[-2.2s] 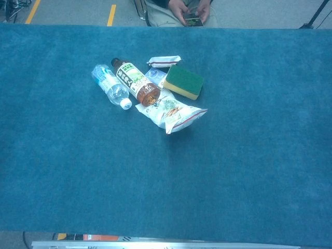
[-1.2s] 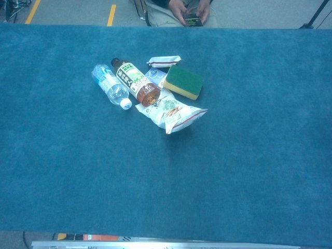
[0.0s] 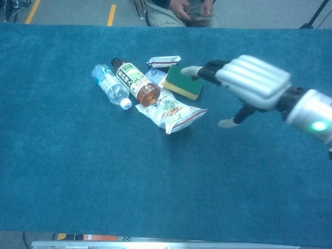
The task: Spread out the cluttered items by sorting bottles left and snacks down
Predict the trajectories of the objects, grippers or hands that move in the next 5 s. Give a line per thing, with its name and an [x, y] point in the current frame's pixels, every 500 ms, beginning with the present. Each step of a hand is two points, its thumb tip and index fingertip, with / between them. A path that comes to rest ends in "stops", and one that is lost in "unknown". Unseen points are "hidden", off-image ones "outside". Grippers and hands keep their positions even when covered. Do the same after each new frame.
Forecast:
large white snack bag: [170, 112] [170, 112] [170, 111] [173, 119] [184, 145] [195, 163] [202, 166] [211, 173] stops
right robot hand: [218, 124]/[182, 72] [193, 130]/[161, 94] [182, 128]/[165, 106] [188, 131]/[178, 115] [208, 159]/[195, 142] [221, 176]/[194, 149] [226, 164]/[183, 118] [235, 141]/[197, 88] [230, 109]/[201, 58] [219, 94]/[197, 48] [199, 86]/[181, 42]
human hand on the left: [189, 5]/[189, 19] [191, 7]/[189, 21] [192, 10]/[188, 22] [191, 10]/[187, 22] [189, 9]/[186, 22] [184, 9]/[183, 22] [184, 9]/[183, 22] [185, 11]/[184, 23] [184, 15]/[184, 20] [190, 12]/[194, 24] [185, 20]/[185, 24]
human hand on the right: [204, 12]/[208, 17] [201, 15]/[206, 20] [199, 14]/[206, 20] [196, 13]/[205, 20] [195, 16]/[204, 21] [191, 16]/[201, 23] [191, 17]/[201, 23] [200, 17]/[203, 22] [201, 16]/[204, 20] [202, 17]/[208, 20] [200, 19]/[203, 24]

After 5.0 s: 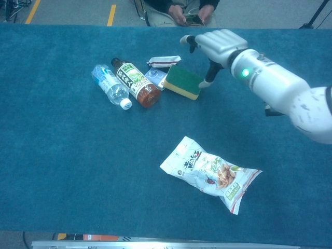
small white cake packet: [164, 62] [164, 62] [164, 62] [165, 63] [165, 63] [167, 64] [169, 64] [168, 64] [170, 65] [174, 63] [178, 68]
green and yellow sponge: [184, 82] [184, 82] [183, 82] [184, 82] [187, 83] [187, 87] [187, 88] [186, 84] [186, 85] [186, 88] [187, 89]
right robot hand: [199, 86]/[181, 42] [182, 71]/[168, 31] [169, 65]/[160, 35] [168, 69]/[162, 48] [172, 70]/[170, 61] [175, 68]/[173, 59] [176, 71]/[167, 43] [175, 74]/[163, 41] [173, 76]/[165, 50] [176, 73]/[168, 52] [183, 78]/[170, 56]
human hand on the left: [185, 20]/[185, 24] [183, 20]/[182, 24] [181, 20]/[180, 24] [183, 23]/[181, 25] [183, 22]/[182, 25] [183, 23]/[182, 25] [183, 23]/[182, 25] [184, 23]/[182, 25] [184, 22]/[183, 25] outside [186, 6]/[184, 11]
human hand on the right: [200, 19]/[203, 24] [199, 17]/[202, 22] [199, 17]/[202, 22] [199, 19]/[202, 25] [199, 19]/[202, 25] [199, 19]/[202, 25] [199, 19]/[202, 25] [199, 19]/[202, 25] [200, 20]/[203, 25] [202, 17]/[206, 22] [203, 12]/[209, 19]

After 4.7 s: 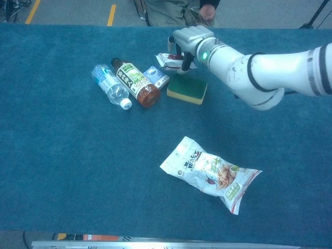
small white cake packet: [175, 62] [179, 72] [188, 118] [191, 160] [158, 166] [154, 166] stops
left robot hand: outside outside outside outside outside outside outside [51, 108]/[74, 75] [76, 103]/[97, 75] [91, 105]/[111, 80] [96, 104]/[115, 80]
right robot hand: [178, 72]/[170, 52] [186, 81]/[169, 58] [201, 130]/[173, 105] [217, 174]/[173, 147] [211, 164]/[165, 133] [234, 124]/[197, 79] [269, 82]/[243, 23] [294, 85]/[271, 25] [299, 95]/[275, 34] [296, 101]/[273, 43] [299, 102]/[276, 44]
human hand on the left: outside [186, 6]/[184, 11] [190, 13]/[189, 22] [190, 15]/[189, 23] [190, 15]/[189, 23] [191, 13]/[188, 24] [191, 11]/[186, 25] [188, 11]/[184, 26] stops
human hand on the right: [203, 15]/[208, 20] [203, 10]/[210, 19] [201, 11]/[208, 19] [201, 11]/[208, 19] [201, 11]/[208, 19] [201, 13]/[207, 21] [200, 14]/[204, 23] [196, 13]/[202, 25] [199, 13]/[202, 25] stops

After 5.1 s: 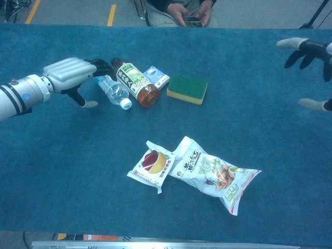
clear water bottle: [111, 86] [110, 87] [97, 88] [93, 91] [94, 90] [92, 90] [84, 94] [66, 98] [35, 102] [35, 125] [45, 132]
left robot hand: [97, 104]/[116, 80] [95, 105]/[115, 81] [66, 106]/[87, 83] [74, 103]/[95, 79] [83, 107]/[105, 83] [86, 106]/[106, 86] [82, 107]/[97, 90] [67, 109]/[79, 92] [37, 115]/[49, 96] [37, 137]/[49, 118] [47, 144]/[59, 126]
right robot hand: [299, 102]/[276, 45] [302, 103]/[280, 45] [301, 102]/[279, 43] [304, 104]/[282, 44] [307, 103]/[286, 43] [309, 103]/[289, 43] [310, 102]/[289, 42] [308, 101]/[288, 40] [305, 100]/[284, 39] [304, 102]/[283, 42] [306, 104]/[285, 44]

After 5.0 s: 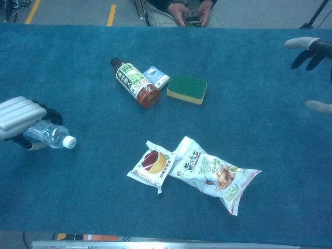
brown tea bottle: [136, 84] [136, 84] [136, 84] [136, 84] [136, 84] [136, 84] [136, 84] [136, 84] [133, 84] [118, 93] [109, 100]
left robot hand: [47, 144]/[59, 126] [40, 144]/[67, 113] [52, 119]/[80, 87] [86, 106]/[111, 74] [58, 96]/[80, 62] [14, 91]/[33, 51] [1, 92]/[5, 51] outside outside outside [15, 105]/[38, 66]
right robot hand: [306, 104]/[285, 44] [308, 103]/[287, 42] [304, 103]/[284, 43] [296, 104]/[275, 45] [266, 96]/[243, 44] [205, 88]/[195, 49] [161, 88]/[161, 57] [147, 98]/[151, 68] [137, 108]/[141, 76] [125, 115]/[124, 81] [156, 83]/[154, 44]
human hand on the right: [198, 13]/[202, 25] [198, 13]/[202, 25] [197, 15]/[202, 25] [196, 15]/[202, 25] [196, 16]/[202, 25] [196, 15]/[202, 25] [196, 13]/[202, 25] outside [209, 14]/[214, 15] [200, 13]/[205, 20] [198, 13]/[204, 22]

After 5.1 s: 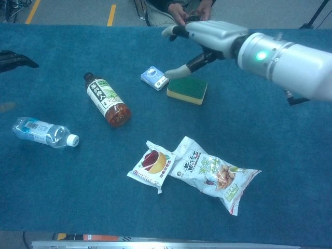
brown tea bottle: [107, 101] [108, 100] [108, 100] [108, 100] [109, 100] [109, 100] [96, 103] [74, 102] [64, 106] [65, 109] [65, 109]
left robot hand: [15, 105]/[38, 66] [59, 107]/[87, 74] [82, 109]/[113, 85] [82, 111]/[115, 93] [90, 112]/[122, 92] [96, 113]/[125, 96] [92, 115]/[114, 101] [72, 114]/[92, 99] [62, 118]/[83, 102] [59, 115]/[83, 98] [52, 93]/[77, 68]
right robot hand: [165, 75]/[162, 34] [209, 58]/[206, 13] [242, 79]/[234, 28] [256, 98]/[244, 43] [260, 99]/[248, 44] [263, 98]/[252, 44] [263, 97]/[252, 42] [262, 98]/[250, 42] [265, 98]/[254, 41] [269, 96]/[258, 39] [277, 97]/[264, 33]

